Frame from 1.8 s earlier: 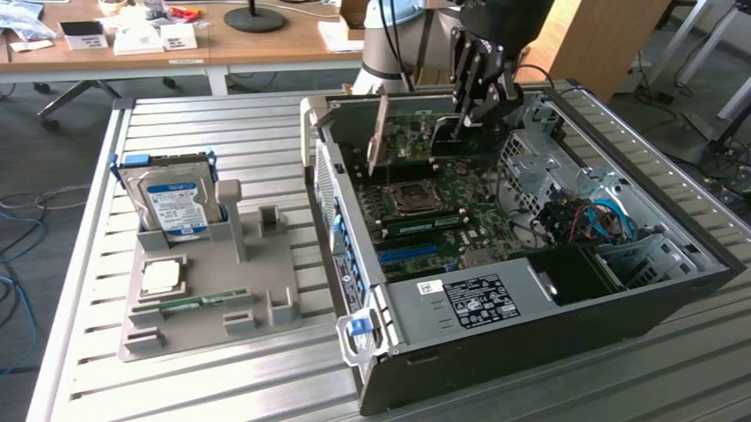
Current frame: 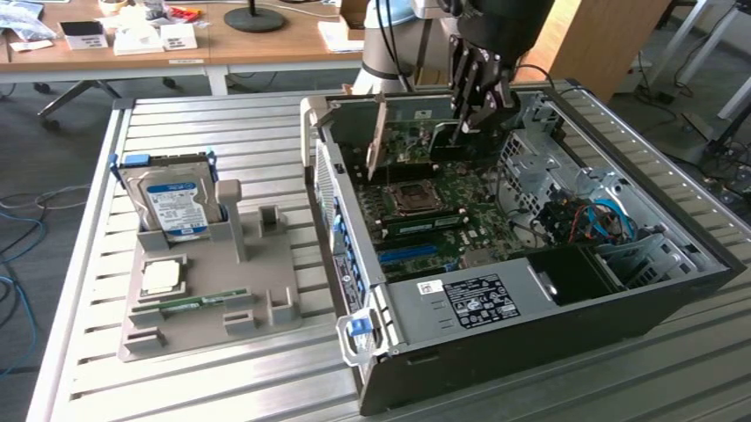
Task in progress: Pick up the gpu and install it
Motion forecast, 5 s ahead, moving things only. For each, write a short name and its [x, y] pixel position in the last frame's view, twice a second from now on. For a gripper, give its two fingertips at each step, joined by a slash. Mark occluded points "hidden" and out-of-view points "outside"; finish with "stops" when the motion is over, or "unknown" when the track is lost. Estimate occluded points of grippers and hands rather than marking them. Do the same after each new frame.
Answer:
green graphics card with black cooler: [434, 143] [434, 145] [433, 148] [433, 149] [432, 150] [432, 151] [431, 153] [430, 154] [430, 156] stops
gripper: [457, 128]/[461, 138] [456, 131]/[460, 141] [455, 133]/[460, 143] [455, 133]/[460, 143] [455, 134]/[460, 144] [454, 137]/[459, 147] [454, 139]/[458, 149] [454, 139]/[458, 149] [453, 141]/[458, 150] [453, 144]/[457, 154] [452, 147]/[456, 157]

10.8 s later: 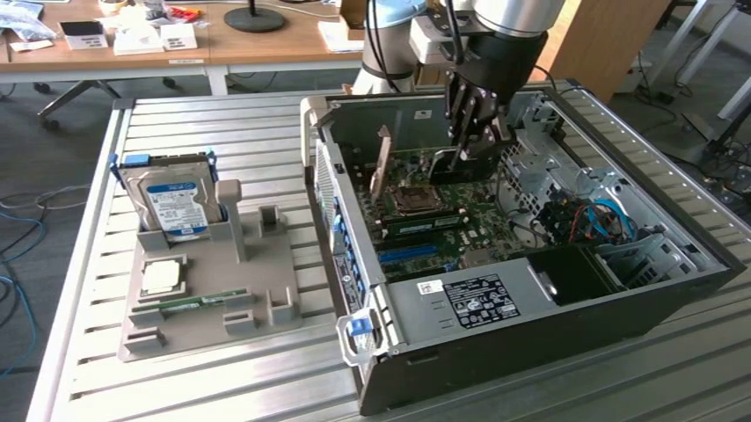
green graphics card with black cooler: [434, 170] [433, 173] [432, 176] [432, 178] [432, 179] [432, 180] [431, 181] [431, 183] [431, 185] stops
gripper: [455, 153]/[460, 163] [454, 157]/[460, 166] [453, 160]/[459, 170] [453, 161]/[458, 171] [453, 162]/[458, 172] [452, 163]/[458, 172] [452, 164]/[457, 174] stops

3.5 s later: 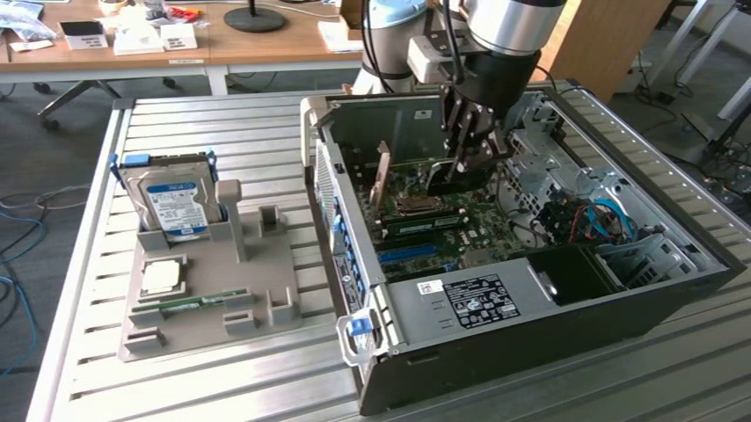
green graphics card with black cooler: [431, 183] [431, 185] [431, 187] [432, 189] [432, 193] [430, 198] [429, 203] [428, 207] [427, 210] [426, 214] [425, 217]
gripper: [452, 165]/[457, 175] [451, 166]/[457, 176] [451, 167]/[457, 177] [452, 169]/[458, 179] [454, 175]/[459, 185] [453, 181]/[459, 191] [452, 186]/[457, 196] [450, 190]/[455, 200] [449, 193]/[455, 203] [448, 196]/[453, 206] [447, 199]/[452, 209]

